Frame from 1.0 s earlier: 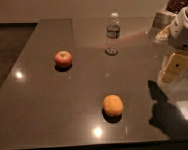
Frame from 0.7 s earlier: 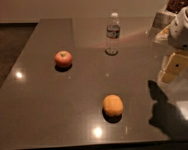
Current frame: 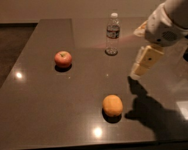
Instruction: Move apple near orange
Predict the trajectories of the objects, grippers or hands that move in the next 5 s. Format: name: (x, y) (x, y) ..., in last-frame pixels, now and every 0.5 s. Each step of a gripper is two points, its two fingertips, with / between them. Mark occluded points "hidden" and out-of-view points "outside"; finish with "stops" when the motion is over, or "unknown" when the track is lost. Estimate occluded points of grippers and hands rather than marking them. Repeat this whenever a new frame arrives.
red apple: (63, 59) (63, 59) (63, 59) (63, 59) (63, 59) (63, 59) (64, 59) (65, 59) (71, 60) (85, 66) (95, 74)
robot gripper: (134, 77)/(135, 33) (113, 73)/(117, 32) (88, 68)/(101, 32) (72, 67)/(87, 34) (60, 68)/(76, 37) (55, 70)/(70, 44) (56, 69)/(68, 48) (60, 66)/(67, 52) (67, 67)/(73, 54) (79, 73)/(85, 60) (89, 81)/(95, 68)

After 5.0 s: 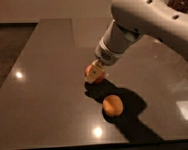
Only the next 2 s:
red apple: (95, 74) (100, 80) (103, 83) (106, 83) (108, 83)
robot gripper: (89, 81)/(95, 68) (93, 88)/(100, 74) (94, 92)/(105, 74) (94, 94)/(109, 71) (93, 97)/(114, 68)

